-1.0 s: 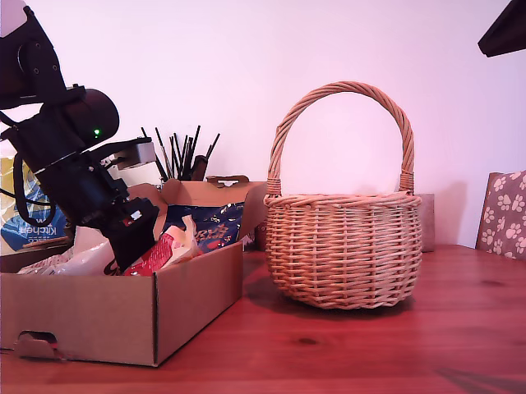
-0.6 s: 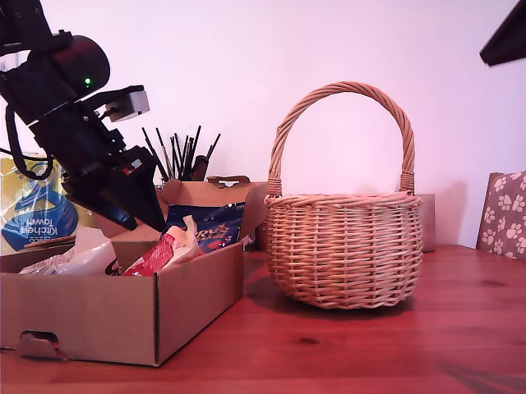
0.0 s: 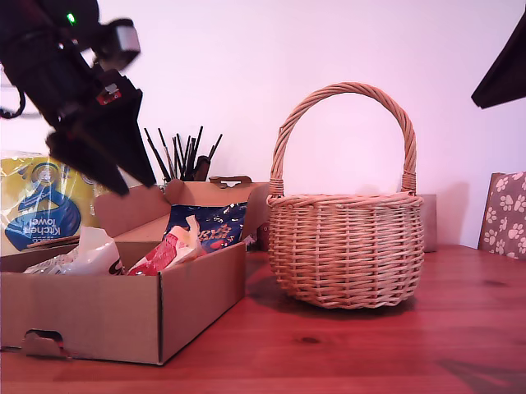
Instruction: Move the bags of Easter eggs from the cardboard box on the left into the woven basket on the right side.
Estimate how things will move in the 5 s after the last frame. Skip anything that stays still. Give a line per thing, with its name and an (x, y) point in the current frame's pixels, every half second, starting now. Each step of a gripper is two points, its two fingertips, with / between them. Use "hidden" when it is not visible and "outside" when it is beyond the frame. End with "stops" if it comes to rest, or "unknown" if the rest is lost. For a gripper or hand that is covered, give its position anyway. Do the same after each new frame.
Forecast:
red and cream Easter egg bag: (163, 259) (163, 259) (163, 259) (163, 259) (162, 259) (158, 255) (154, 252) (157, 153) (250, 84) (326, 102) (349, 131)
white Easter egg bag: (78, 264) (78, 264) (78, 264) (78, 265) (76, 265) (72, 262) (68, 260) (84, 262) (104, 274) (108, 277) (108, 277)
robot's left gripper: (126, 194)/(152, 187) (165, 216)/(188, 214) (162, 202)/(209, 189) (143, 257)/(201, 243) (126, 279)/(186, 271) (145, 288)/(174, 285) (153, 282)/(163, 281) (170, 146)/(174, 145) (261, 66)/(264, 64) (337, 91)/(340, 89) (343, 114)/(351, 111)
robot's right gripper: (472, 105)/(473, 105) (470, 113)/(471, 114) (470, 113)/(471, 114) (470, 113)/(471, 114) (469, 113)/(470, 113) (469, 113)/(470, 113) (470, 113)/(471, 113) (470, 113)/(471, 113) (471, 114)/(472, 114) (487, 56)/(488, 56) outside

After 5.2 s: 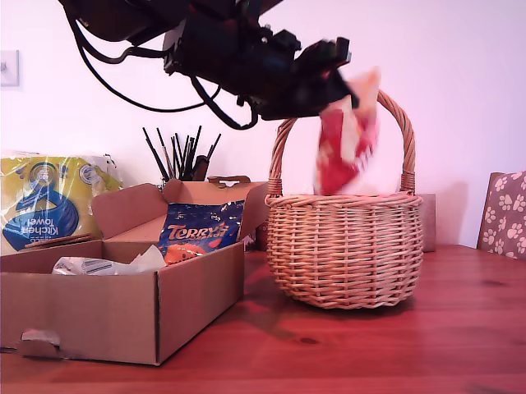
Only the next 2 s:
red and cream Easter egg bag: (347, 138) (338, 231) stops
robot's left gripper: (337, 107)/(360, 100) (325, 128)/(353, 121) (242, 93)/(243, 92) (161, 152)/(161, 152) (93, 223)/(110, 224)

